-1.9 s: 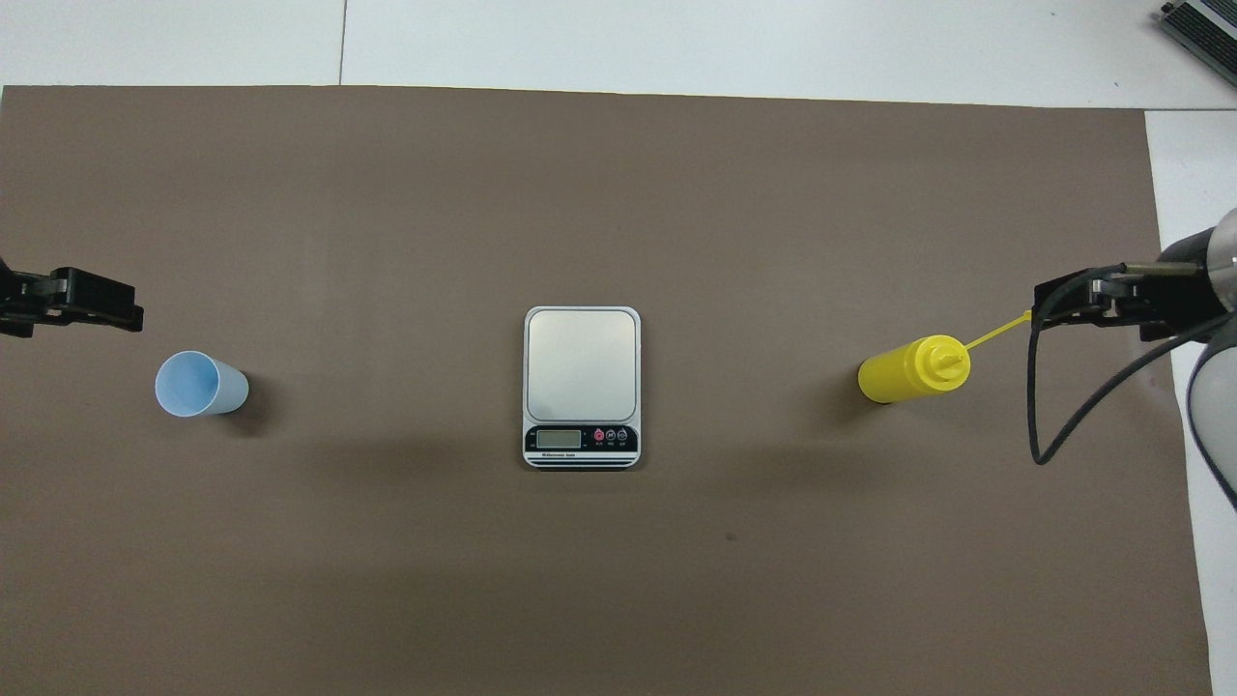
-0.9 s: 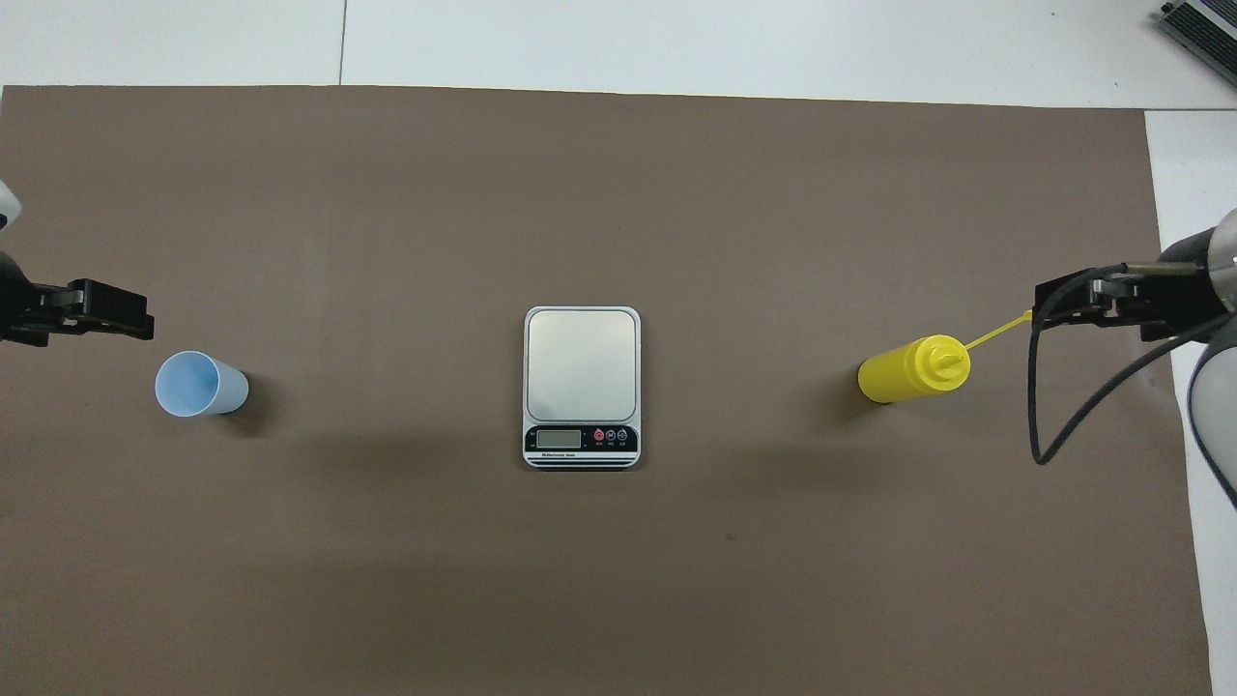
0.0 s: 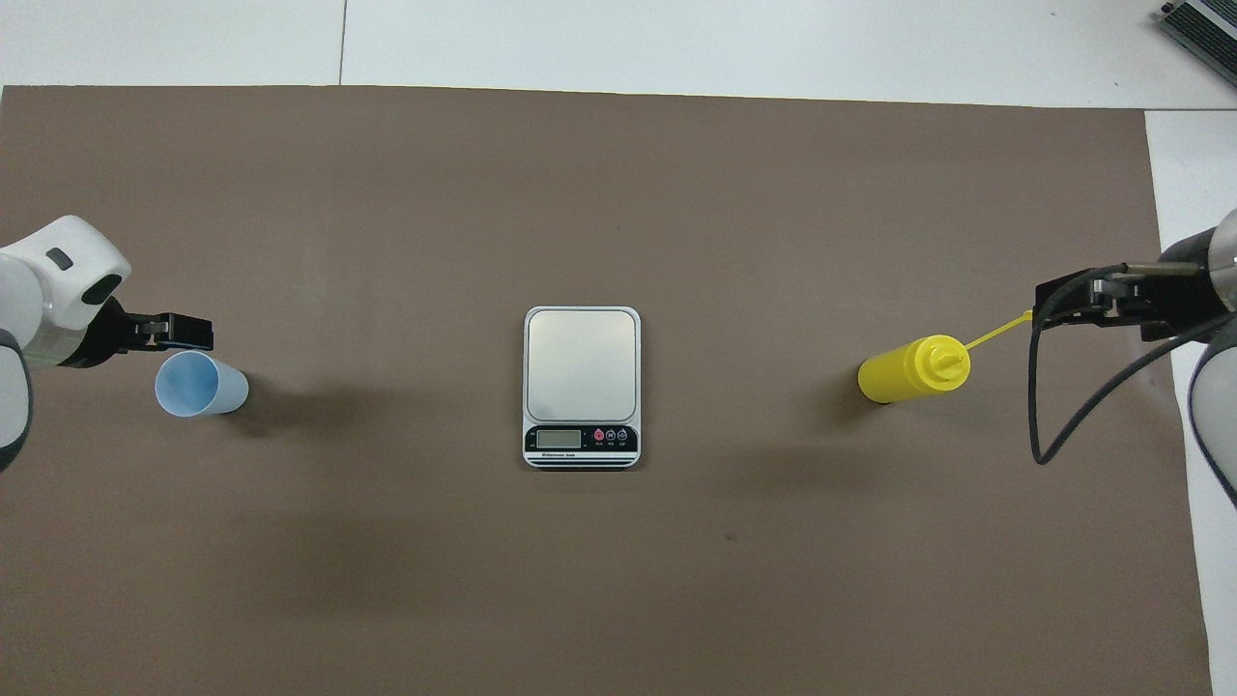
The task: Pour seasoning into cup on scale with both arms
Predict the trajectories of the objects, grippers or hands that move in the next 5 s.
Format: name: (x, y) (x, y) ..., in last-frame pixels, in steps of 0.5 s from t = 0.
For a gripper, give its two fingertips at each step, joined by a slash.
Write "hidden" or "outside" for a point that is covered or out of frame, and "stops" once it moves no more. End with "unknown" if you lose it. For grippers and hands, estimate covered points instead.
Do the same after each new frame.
light blue plastic cup: (199, 385) (199, 385) (199, 385) (199, 385) (199, 385) (202, 382) (206, 377) (248, 371) (326, 372) (390, 376) (450, 371)
robot's left gripper: (213, 340)/(137, 345) (243, 362)/(170, 366) (257, 372)/(187, 375) (268, 374)/(199, 376) (274, 374)/(210, 376) (252, 377)/(244, 377) (249, 374)/(246, 374) (302, 364)/(299, 364) (376, 364)/(373, 365) (434, 365)/(431, 366) (494, 352)/(490, 354)

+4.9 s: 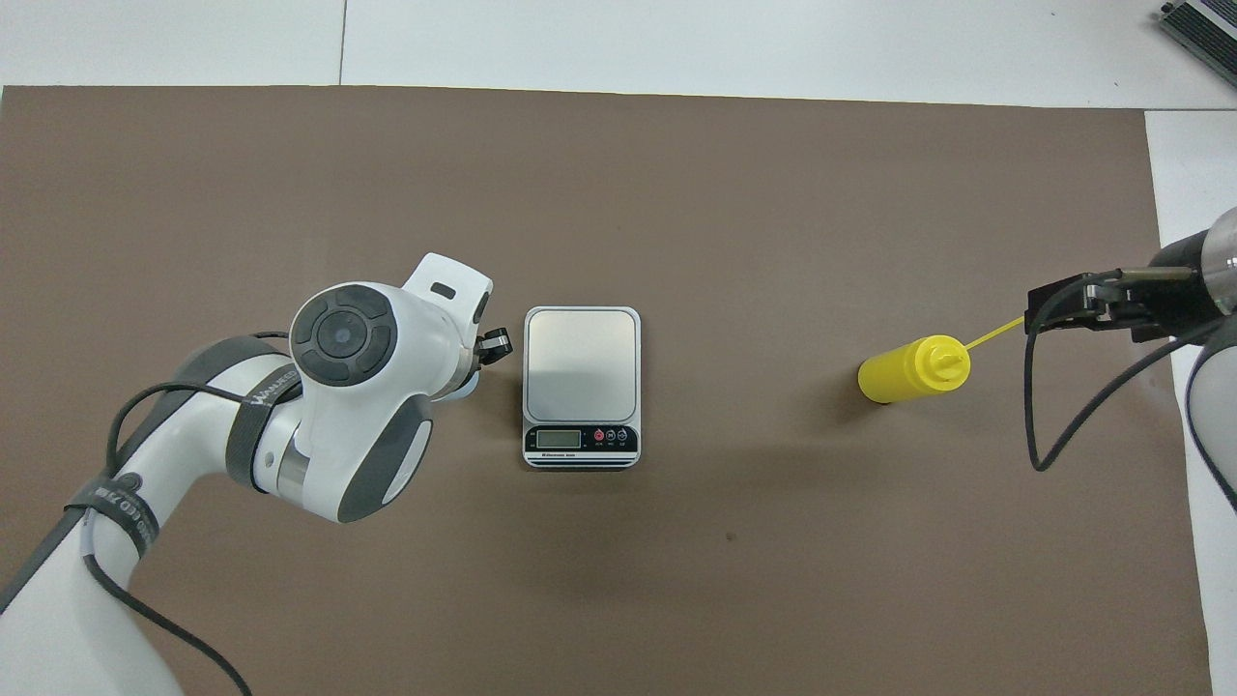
robot's left gripper: (478, 357)/(475, 358) (534, 343)/(531, 345) (547, 344)/(544, 346) (576, 347)/(573, 349) (577, 344)/(573, 345) (582, 347)/(579, 348) (586, 341)/(583, 343) (588, 339)/(584, 340) (595, 336)/(577, 344) (603, 329)/(568, 345) (598, 326)/(560, 344)
robot's right gripper: (1135, 327)/(1033, 322) (1124, 326)/(1040, 340) (1091, 336)/(1027, 367) stops

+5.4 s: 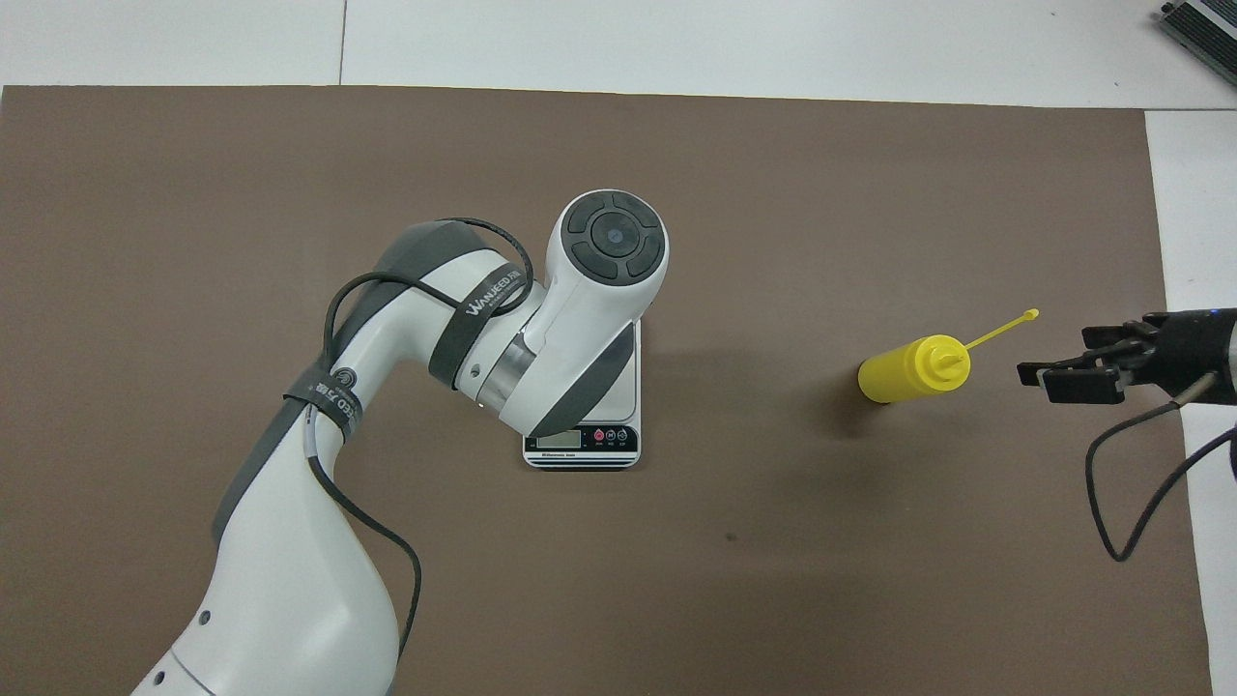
yellow squeeze bottle: (916, 369) (916, 369) (916, 369) (916, 369) (916, 369) (916, 369) (916, 369) (916, 367) (883, 332) (833, 301) (785, 285)
robot's left gripper: (599, 321)/(561, 338) (599, 325)/(559, 342) (545, 300)/(502, 316) (430, 262)/(382, 273) (342, 259)/(293, 263) (267, 251)/(218, 250) (232, 256)/(182, 252) (219, 278)/(168, 274) (204, 303)/(150, 297) (208, 300)/(153, 293) (157, 310)/(96, 304)
robot's right gripper: (1088, 337)/(1026, 370) (1088, 337)/(1026, 370) (1087, 337)/(1025, 371) (1045, 331)/(999, 381) (993, 335)/(958, 390) (948, 346)/(915, 402) (918, 347)/(886, 402) (902, 340)/(877, 382) (880, 317)/(859, 350) (822, 287)/(798, 321) (782, 277)/(758, 313)

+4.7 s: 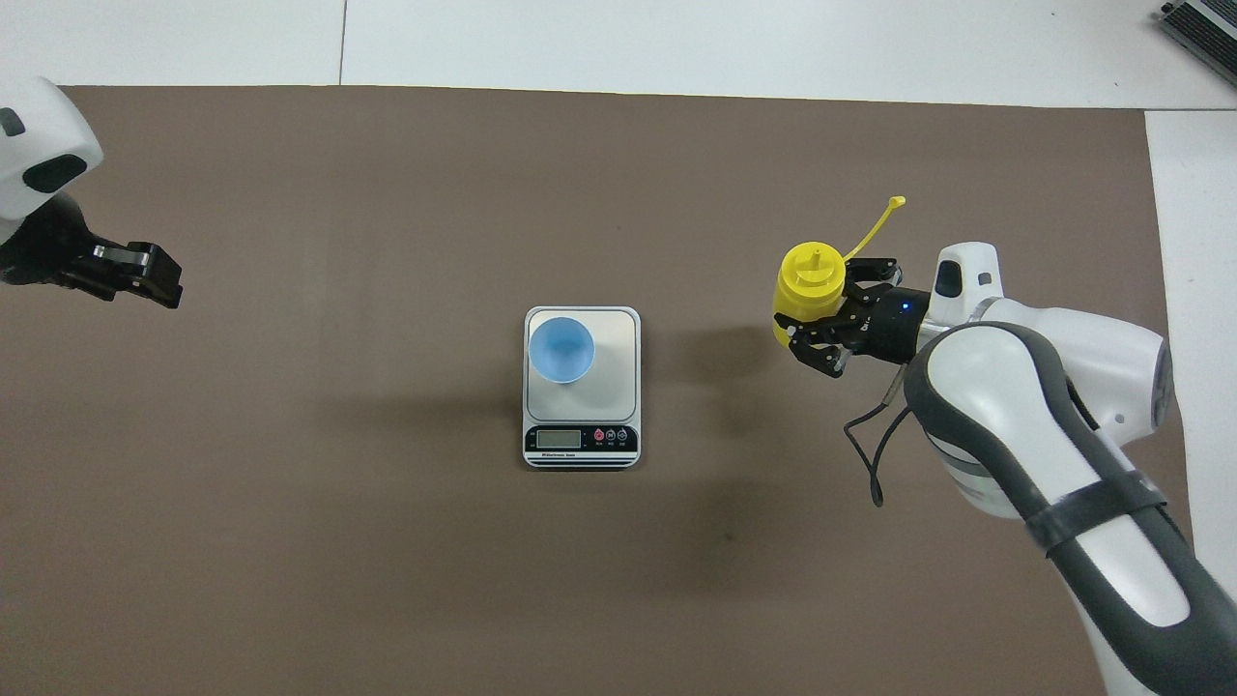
yellow squeeze bottle: (810, 292) (764, 281) (706, 284) (679, 292) (690, 304) (683, 298) (672, 294) (673, 284) stops
robot's left gripper: (185, 298)/(127, 292) (135, 322)/(68, 315) (143, 357)/(56, 348) (153, 353)/(47, 341) (161, 354)/(56, 341) (182, 352)/(82, 341) stops
robot's right gripper: (806, 281)/(782, 316) (759, 276)/(734, 313) (723, 275)/(702, 312) (692, 287)/(681, 328) (705, 278)/(701, 319) (698, 257)/(704, 298) (669, 254)/(689, 290) (666, 243)/(694, 275) (668, 239)/(698, 271) (666, 235)/(698, 266) (678, 248)/(703, 283)

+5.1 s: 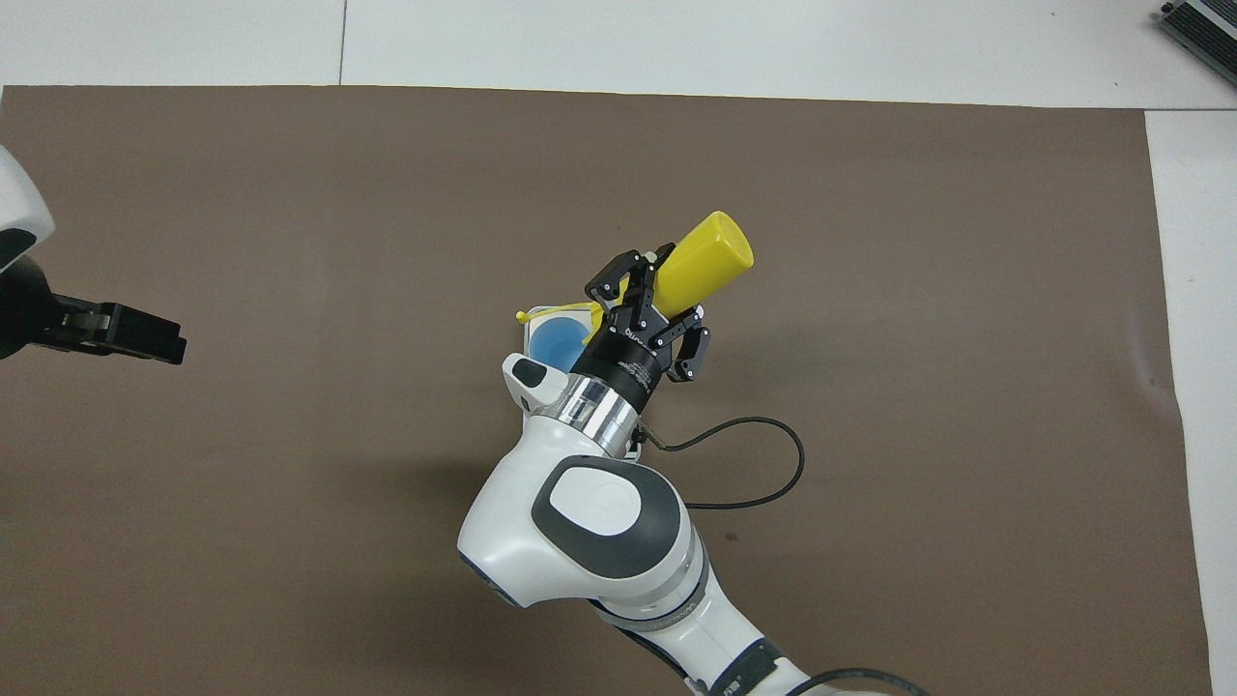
yellow squeeze bottle: (682, 280) (732, 298) (765, 296) (824, 285) (859, 310) (927, 330) (940, 344) (939, 347) stops
robot's right gripper: (689, 252)/(710, 289) (744, 264)/(744, 308) (808, 261)/(793, 305) (850, 279)/(829, 318) (903, 305)/(881, 341) (941, 324)/(919, 357) (927, 327)/(906, 359) (931, 322)/(904, 361) (946, 314)/(906, 371) (962, 327)/(923, 384) (1022, 354)/(989, 416)

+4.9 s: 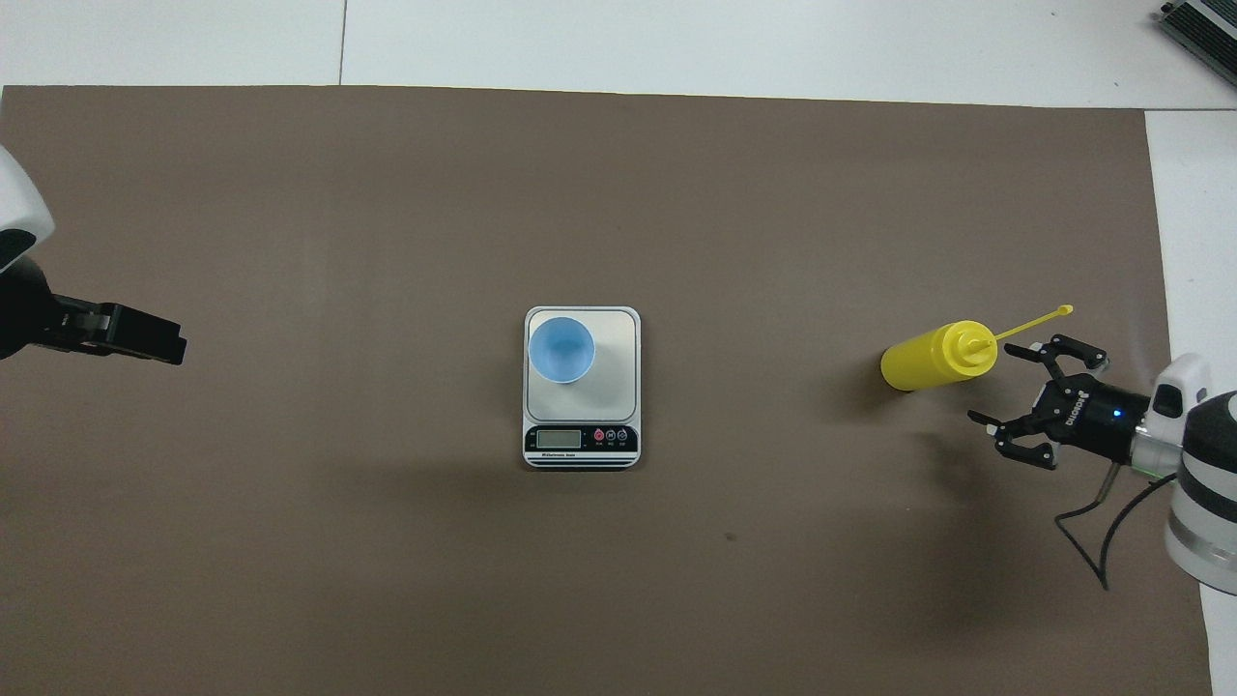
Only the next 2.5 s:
robot's right gripper: (1006, 347)/(972, 408) (1082, 355)/(1053, 422) (1144, 334)/(1099, 399) (1165, 335)/(1086, 372) (1160, 327)/(1063, 350) (1124, 316)/(1018, 316)

